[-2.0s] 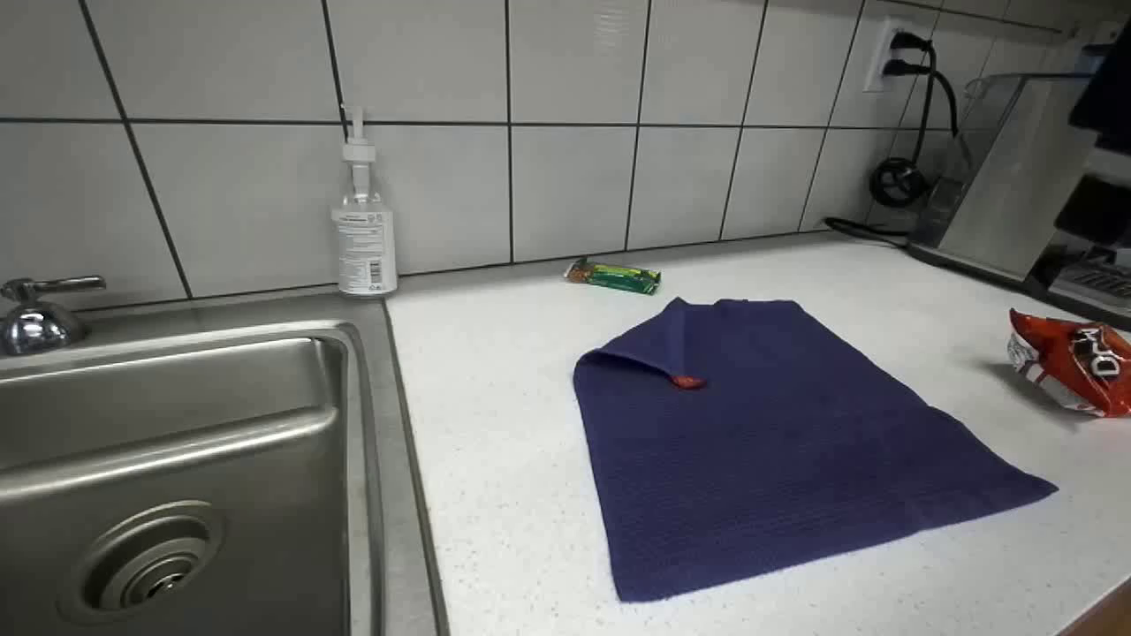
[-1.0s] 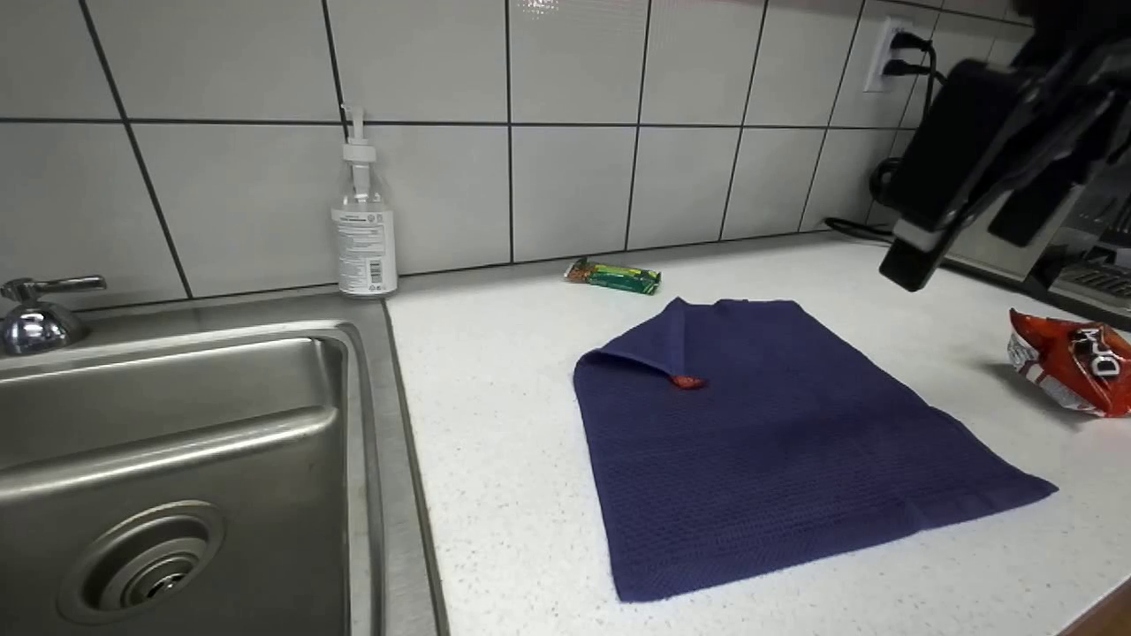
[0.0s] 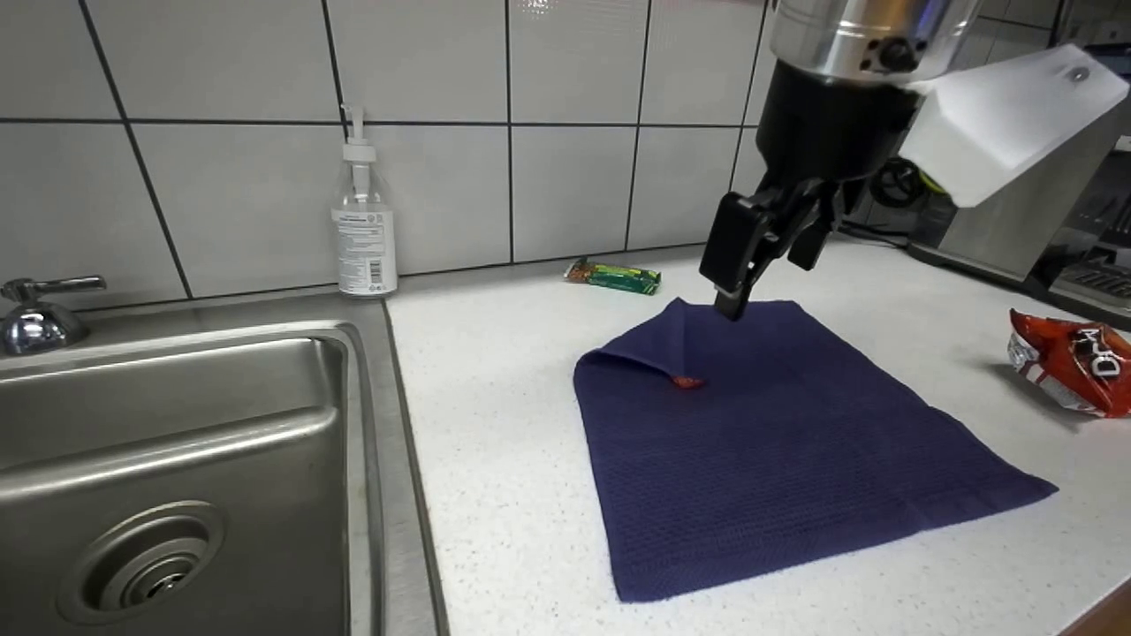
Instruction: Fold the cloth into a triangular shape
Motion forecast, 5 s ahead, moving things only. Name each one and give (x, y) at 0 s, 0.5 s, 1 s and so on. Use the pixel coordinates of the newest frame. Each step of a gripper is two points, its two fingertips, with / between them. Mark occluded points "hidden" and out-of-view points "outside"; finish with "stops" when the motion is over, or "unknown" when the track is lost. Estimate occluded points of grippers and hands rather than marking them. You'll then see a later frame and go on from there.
gripper: (796, 265)/(729, 311) (792, 272)/(726, 318) (788, 285)/(721, 333) (752, 299)/(685, 350) (707, 320)/(642, 368) (681, 325)/(619, 371) (674, 324)/(614, 370) (673, 321)/(614, 364) (654, 342)/(630, 359) (642, 354)/(641, 354) (643, 350)/(642, 351)

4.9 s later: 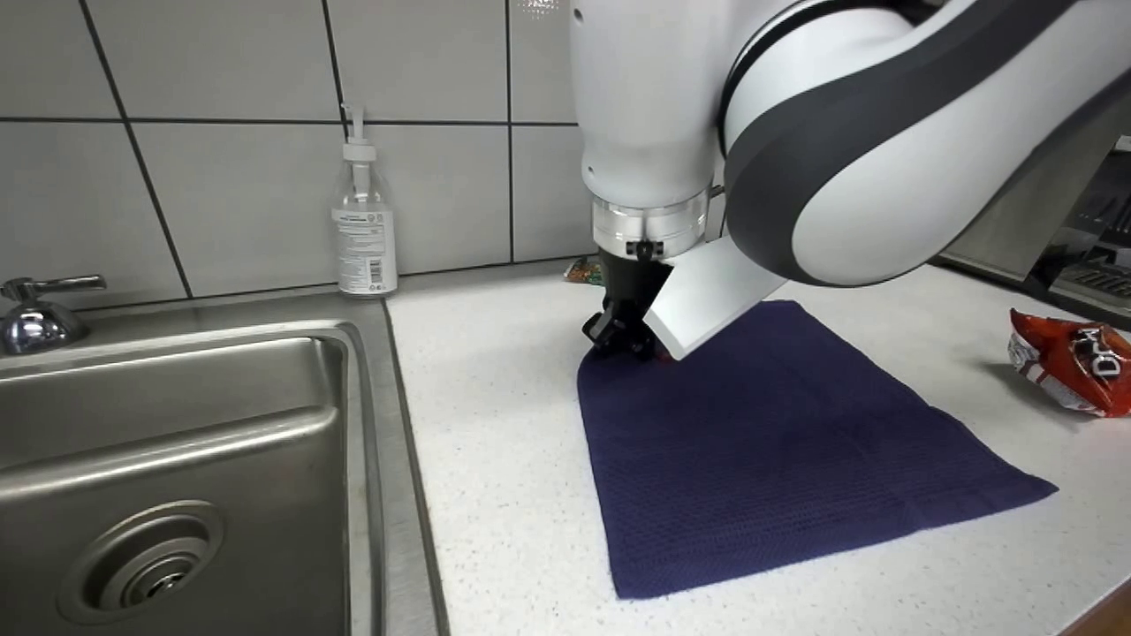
dark blue cloth: (778, 443) (779, 442) (783, 443) (787, 444) (791, 445) (798, 447) (805, 448) (811, 450) (818, 450) (827, 450) (837, 449)
gripper: (643, 353)/(642, 353) (644, 316)/(643, 316) (653, 309)/(652, 310) (684, 299)/(683, 300) (743, 293)/(742, 294) (805, 298)/(804, 299) (854, 308)/(853, 309) (883, 326)/(882, 327) (917, 326)/(916, 327) (955, 328)/(954, 329) (991, 341)/(990, 342)

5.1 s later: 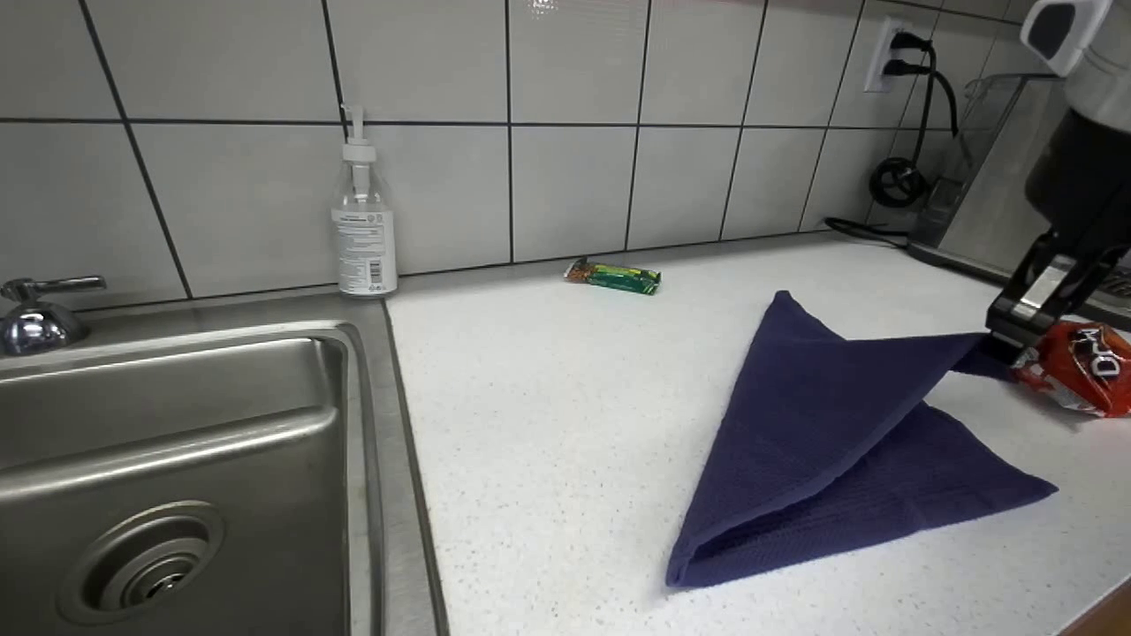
dark blue cloth: (839, 449) (830, 457) (820, 465) stops
gripper: (999, 354)/(998, 354) (1010, 372)/(1003, 382) (1029, 344)/(992, 397) (1049, 341)/(993, 411) (1042, 353)/(972, 403) (1033, 356)/(962, 402) (1034, 363)/(954, 406) (982, 332)/(877, 359) (915, 309)/(810, 324) (885, 296)/(786, 306) (878, 292)/(781, 297)

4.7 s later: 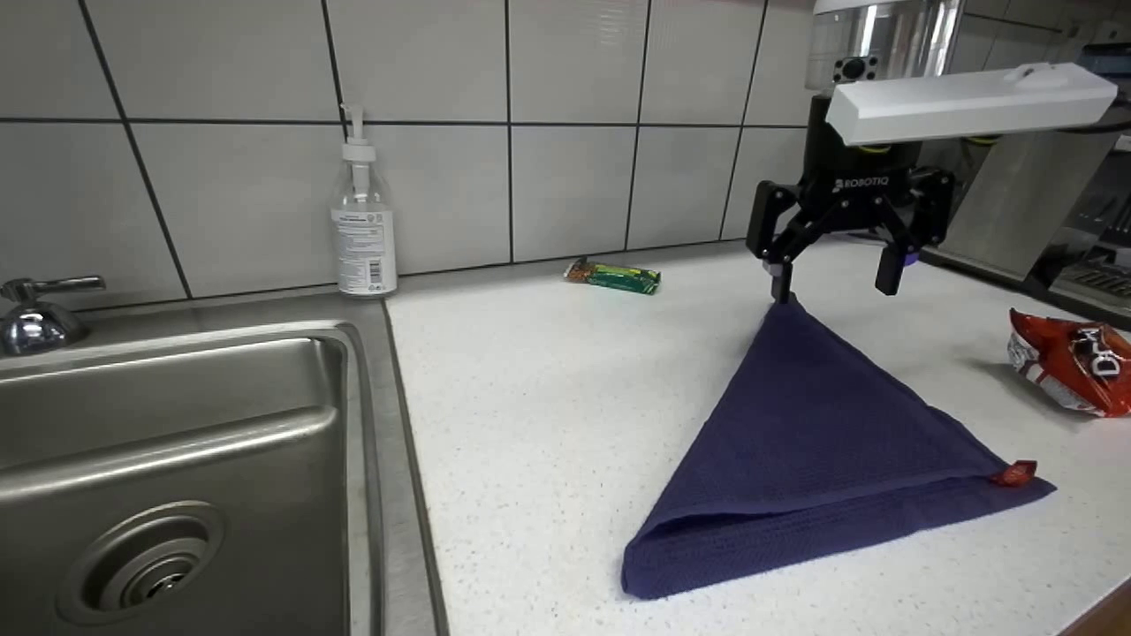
gripper: (880, 292)/(783, 300) (877, 295)/(780, 300) (879, 299)/(782, 304) (866, 307)/(777, 309) (838, 311)/(755, 308) (850, 302)/(771, 298) (854, 304)/(777, 300) (843, 306)/(768, 303) (827, 312)/(773, 309) (801, 316)/(792, 315) (798, 301)/(795, 301)

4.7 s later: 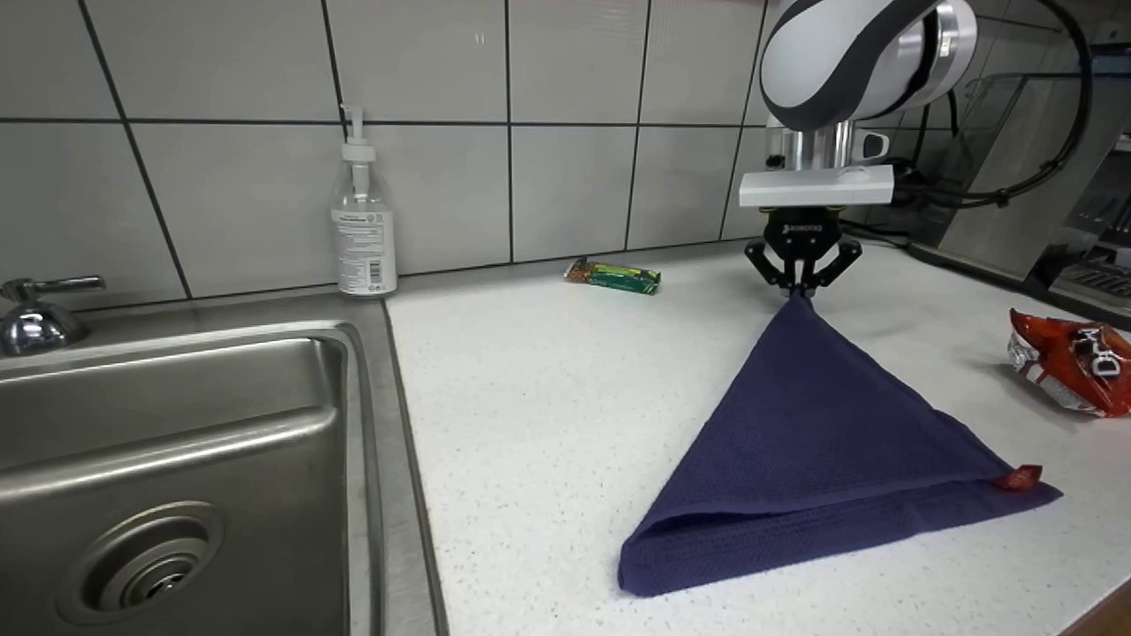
dark blue cloth: (822, 466) (818, 449) (814, 432) (813, 421) (814, 417) (816, 415) (818, 414) (821, 419) (822, 425) (818, 434) (815, 445)
gripper: (798, 314)/(795, 314) (800, 289)/(797, 289) (813, 259)/(810, 258) (822, 240)/(818, 240) (826, 230)/(822, 230) (830, 222)/(826, 222) (837, 231)/(833, 231) (842, 259)/(838, 259) (838, 279)/(833, 278) (822, 298)/(817, 297) (819, 316)/(813, 316)

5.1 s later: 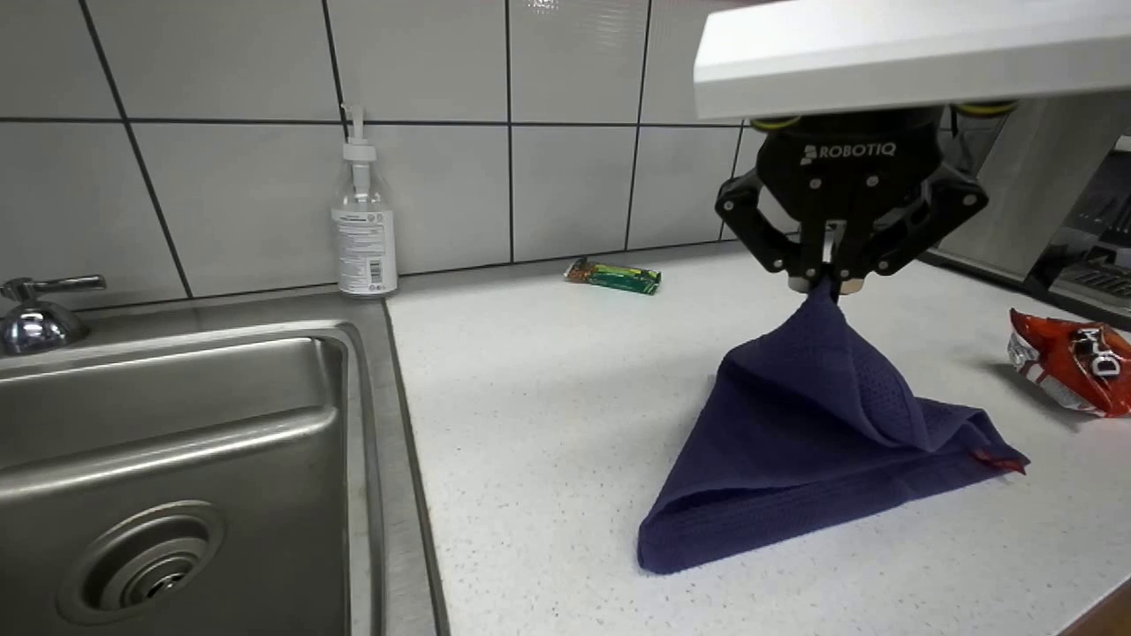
dark blue cloth: (815, 447) (813, 452) (811, 457) (809, 461) (807, 463) (806, 475) stops
gripper: (819, 320)/(813, 319) (815, 345)/(809, 345) (805, 357)/(799, 357) (787, 366)/(782, 366) (766, 367)/(761, 366) (788, 373)/(721, 367) (831, 360)/(688, 351) (839, 354)/(698, 344) (865, 337)/(724, 334) (925, 326)/(781, 333) (1010, 313)/(858, 324)

